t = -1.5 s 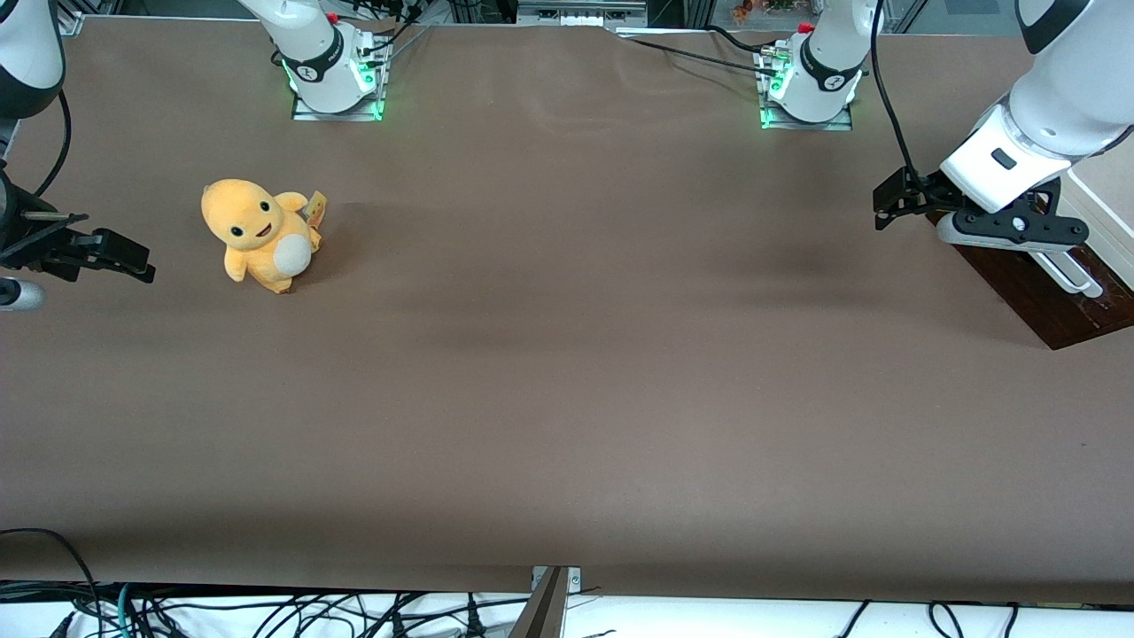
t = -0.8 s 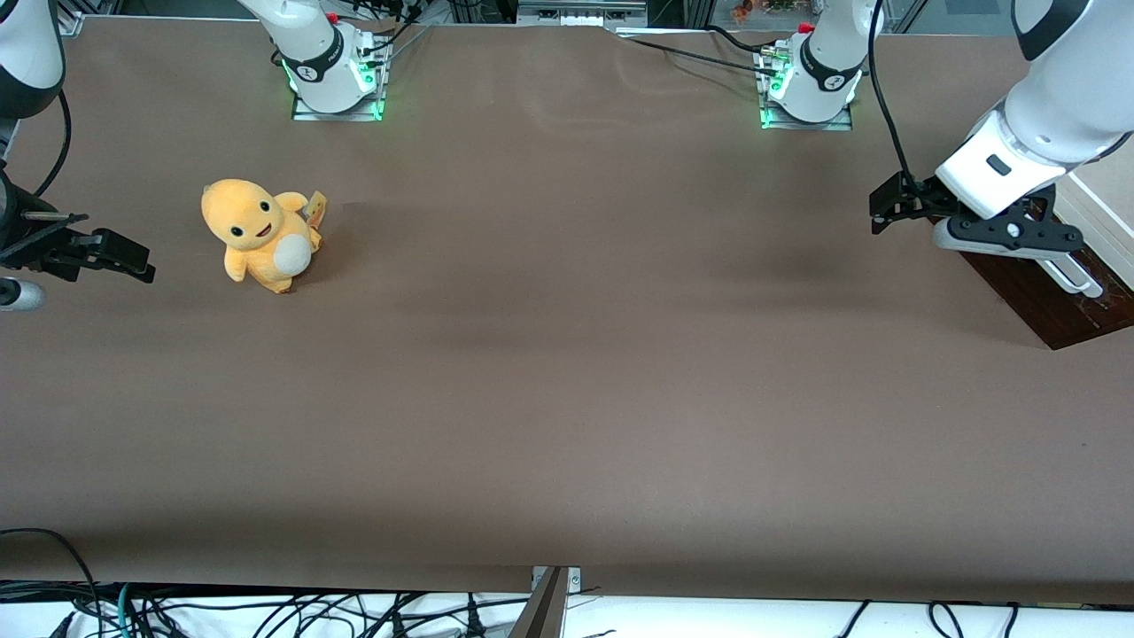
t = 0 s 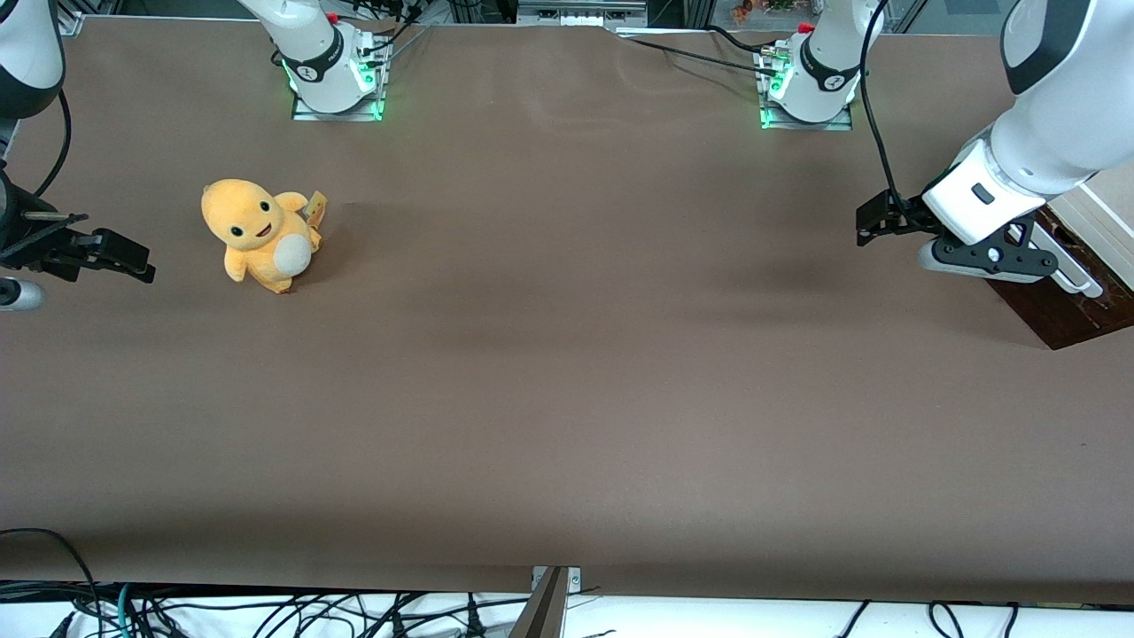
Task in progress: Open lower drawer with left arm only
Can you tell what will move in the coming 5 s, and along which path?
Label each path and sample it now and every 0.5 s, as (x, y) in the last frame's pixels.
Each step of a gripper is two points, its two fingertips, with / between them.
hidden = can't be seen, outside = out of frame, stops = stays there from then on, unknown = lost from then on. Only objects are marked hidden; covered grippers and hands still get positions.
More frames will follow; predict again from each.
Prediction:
gripper: (860, 240)/(925, 248) (868, 248)/(931, 255) (893, 257)/(960, 245) (906, 254)/(969, 232) (921, 256)/(974, 230) (972, 256)/(1022, 238) (1000, 257)/(1049, 241) (1029, 246)/(1063, 230) (1025, 247)/(1047, 235) (1030, 247)/(1039, 243) (1029, 249)/(1037, 244)

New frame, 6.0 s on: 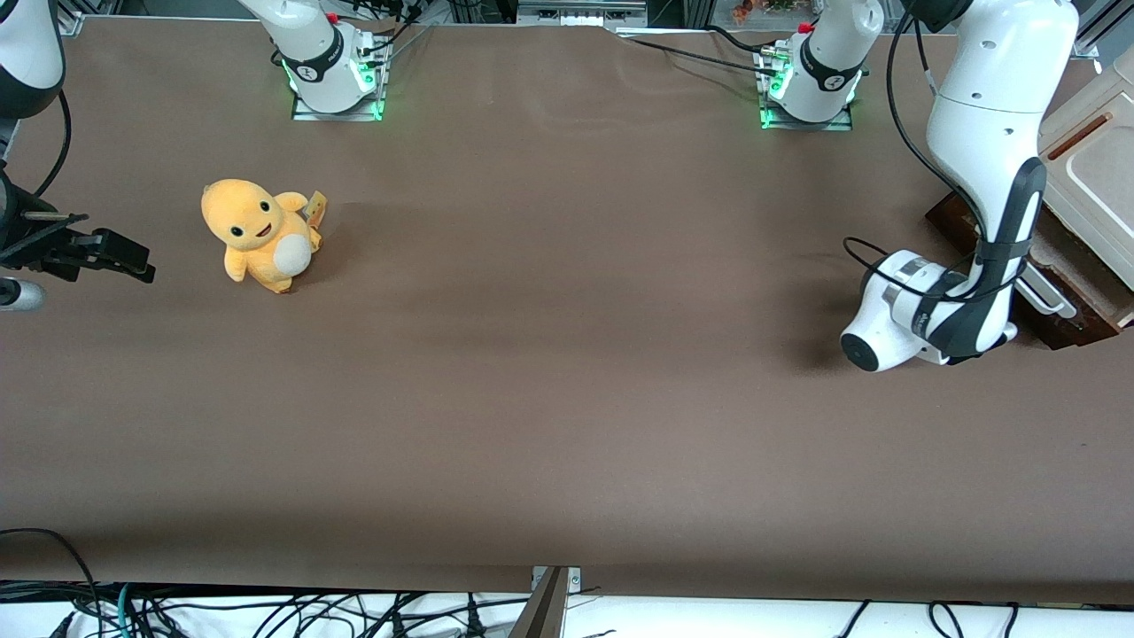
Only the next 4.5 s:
gripper: (1005, 268)/(1014, 263) (997, 275)/(1005, 270) (997, 275)/(1004, 271) (981, 287)/(1009, 271) (959, 299)/(1009, 281) (929, 292)/(994, 271) (896, 263)/(953, 245) (910, 250)/(974, 244) (931, 252)/(996, 253) (923, 250)/(991, 253)

